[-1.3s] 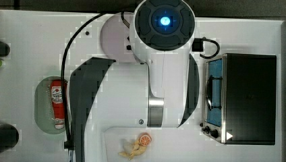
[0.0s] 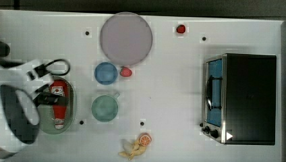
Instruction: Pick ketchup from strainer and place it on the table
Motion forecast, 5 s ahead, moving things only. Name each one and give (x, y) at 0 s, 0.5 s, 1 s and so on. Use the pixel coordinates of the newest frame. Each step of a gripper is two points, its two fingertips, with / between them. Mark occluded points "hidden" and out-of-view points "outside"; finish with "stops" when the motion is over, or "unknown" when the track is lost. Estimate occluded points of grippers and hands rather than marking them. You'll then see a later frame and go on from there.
red ketchup bottle: (59, 102) (59, 102) (59, 102) (59, 101) (59, 100) (58, 99) (51, 90) (65, 77) (114, 58) (166, 66) hidden
gripper: (62, 101)/(35, 96) (40, 110)/(16, 111) (52, 103)/(30, 104) (66, 105)/(46, 106) (66, 105)/(52, 105) (62, 103)/(49, 103) (44, 100)/(28, 97) (65, 83)/(49, 80) (141, 63)/(127, 55) (178, 71)/(164, 63) (162, 91)/(149, 86)

